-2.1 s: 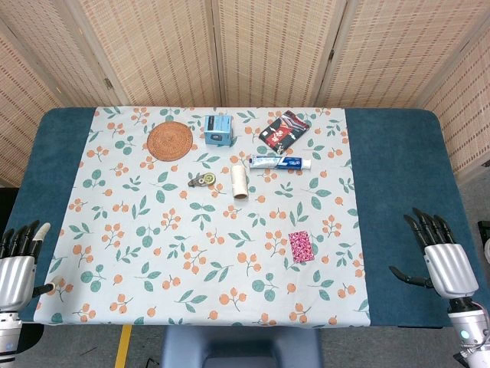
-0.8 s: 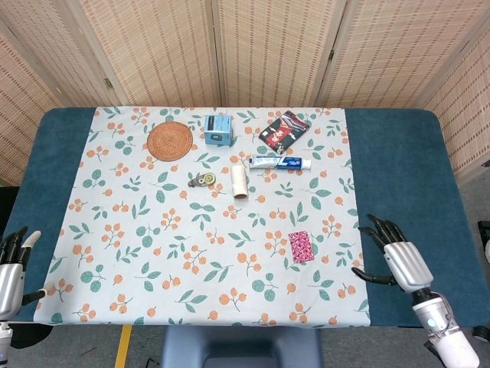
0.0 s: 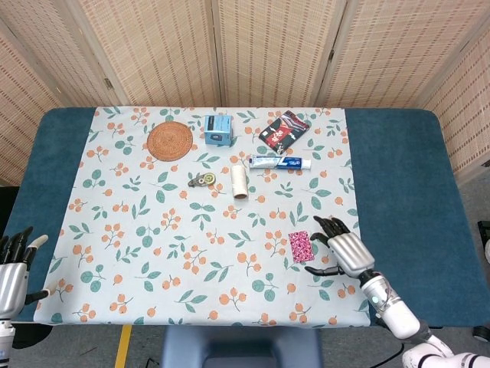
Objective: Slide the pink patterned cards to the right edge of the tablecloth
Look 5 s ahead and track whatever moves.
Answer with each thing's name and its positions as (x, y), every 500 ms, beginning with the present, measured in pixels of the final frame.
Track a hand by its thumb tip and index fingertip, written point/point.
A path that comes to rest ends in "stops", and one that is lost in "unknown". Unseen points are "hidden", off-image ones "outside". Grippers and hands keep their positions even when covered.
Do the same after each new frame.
pink patterned card: (301, 246) (301, 246) (300, 248) (313, 245) (314, 245) (313, 245) (321, 245) (343, 244) stops
pink patterned card: hidden hidden hidden (308, 246) (309, 246) (309, 246) (311, 246) (311, 246) (311, 246) (314, 251) (321, 261)
right robot hand: (305, 268)/(311, 238) (289, 272)/(295, 244) (288, 274)/(295, 247) (304, 271)/(312, 245) (306, 273)/(313, 245) (297, 274)/(304, 247) (308, 273)/(315, 247) (325, 268)/(335, 243) (307, 266)/(315, 240) (301, 269)/(309, 242) (308, 280)/(315, 251)

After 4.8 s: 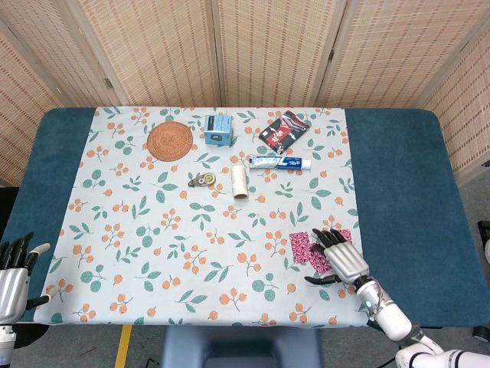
pink patterned card: (319, 258) (322, 263) (322, 263) (322, 267) (325, 278) stops
left robot hand: (55, 290)/(49, 245) (58, 290)/(53, 246) (59, 290)/(52, 247) (63, 289)/(54, 248) (64, 290)/(57, 248) (67, 289)/(60, 247) (65, 290)/(58, 247) stops
right robot hand: (305, 278)/(312, 250) (311, 280)/(318, 252) (307, 273)/(314, 247) (309, 279)/(315, 252) (318, 287)/(325, 260) (327, 275)/(332, 244) (314, 269)/(311, 234) (305, 265)/(298, 230) (302, 265)/(294, 230) stops

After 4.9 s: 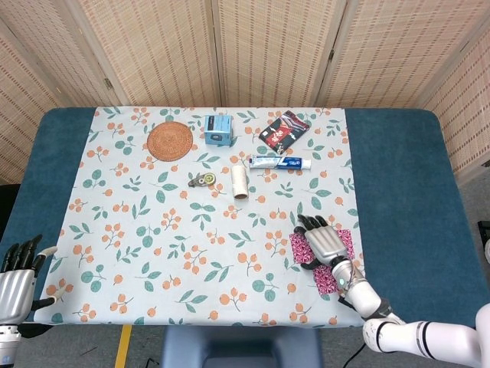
pink patterned card: (302, 247) (302, 246) (308, 248) (327, 247) (340, 243) (343, 243) stops
right robot hand: (301, 265)/(295, 232) (301, 263)/(295, 232) (308, 264)/(300, 233) (325, 263)/(318, 231) (338, 258)/(333, 227) (341, 259)/(337, 226) (339, 262)/(333, 227) (333, 286)/(321, 252) (331, 297)/(317, 262) stops

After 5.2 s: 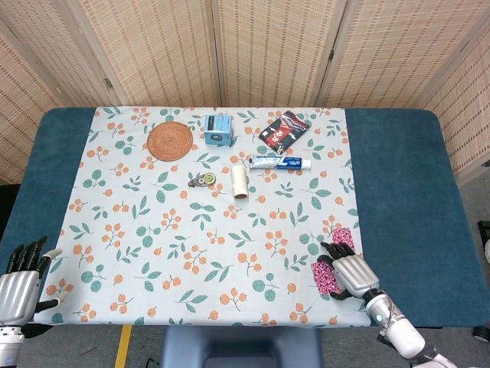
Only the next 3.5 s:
pink patterned card: (325, 278) (324, 276) (325, 276) (326, 273) (344, 252) (344, 245) stops
right robot hand: (330, 294)/(318, 261) (329, 293)/(318, 260) (330, 292)/(319, 260) (332, 287)/(322, 258) (347, 268)/(342, 237) (346, 260)/(343, 230) stops

